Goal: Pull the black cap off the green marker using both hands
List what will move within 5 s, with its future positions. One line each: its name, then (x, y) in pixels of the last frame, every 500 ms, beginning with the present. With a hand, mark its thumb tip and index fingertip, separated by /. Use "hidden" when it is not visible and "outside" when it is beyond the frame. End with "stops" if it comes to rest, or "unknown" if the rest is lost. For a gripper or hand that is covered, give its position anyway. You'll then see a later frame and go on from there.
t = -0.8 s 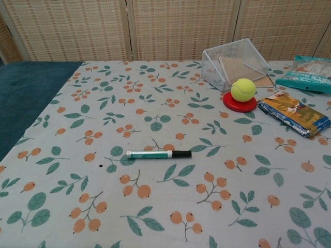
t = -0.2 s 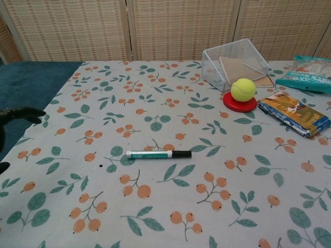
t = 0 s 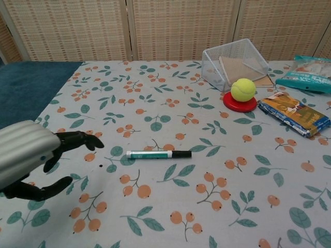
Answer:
green marker: (154, 154) (154, 154) (154, 155) (151, 155) (156, 144) (168, 138) (179, 140) (180, 138) (181, 138) (183, 139) (185, 140)
black marker cap: (182, 154) (182, 154) (182, 154) (179, 156) (189, 144) (206, 135) (220, 138) (220, 138) (222, 137) (225, 137) (227, 138)
left robot hand: (71, 179)/(94, 149) (118, 167)/(135, 147) (139, 160)/(152, 147) (141, 158)/(151, 147) (145, 148)/(154, 137) (156, 145)/(163, 133) (167, 148)/(173, 136) (168, 146)/(174, 134) (170, 146)/(176, 134) (171, 147)/(177, 135) (172, 148)/(178, 135)
right robot hand: outside outside outside outside (330, 123)/(320, 90) (281, 125)/(273, 97) (238, 131)/(230, 110) (233, 140)/(225, 118) (227, 145)/(225, 126) (224, 145)/(225, 131) (223, 144)/(226, 133)

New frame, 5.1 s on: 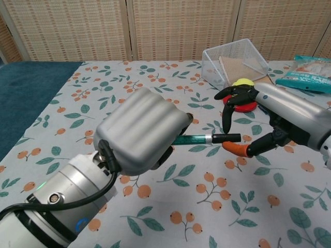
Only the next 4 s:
green marker: (185, 140) (187, 142) (188, 142) (191, 144) (191, 147) (174, 146) (161, 154) (164, 154) (164, 154)
black marker cap: (227, 138) (228, 138) (228, 131) (234, 133) (231, 166) (221, 159) stops
left robot hand: (172, 148)/(178, 135) (173, 150)/(180, 137) (173, 153)/(180, 138) (174, 154)/(182, 139) (172, 156)/(180, 142) (159, 152)/(167, 141) (140, 160)/(158, 139) (133, 158)/(160, 118) outside
right robot hand: (223, 144)/(226, 133) (224, 145)/(228, 133) (226, 137)/(231, 125) (231, 140)/(269, 129) (245, 122)/(278, 129) (270, 131)/(292, 139) (317, 126)/(330, 121) outside outside

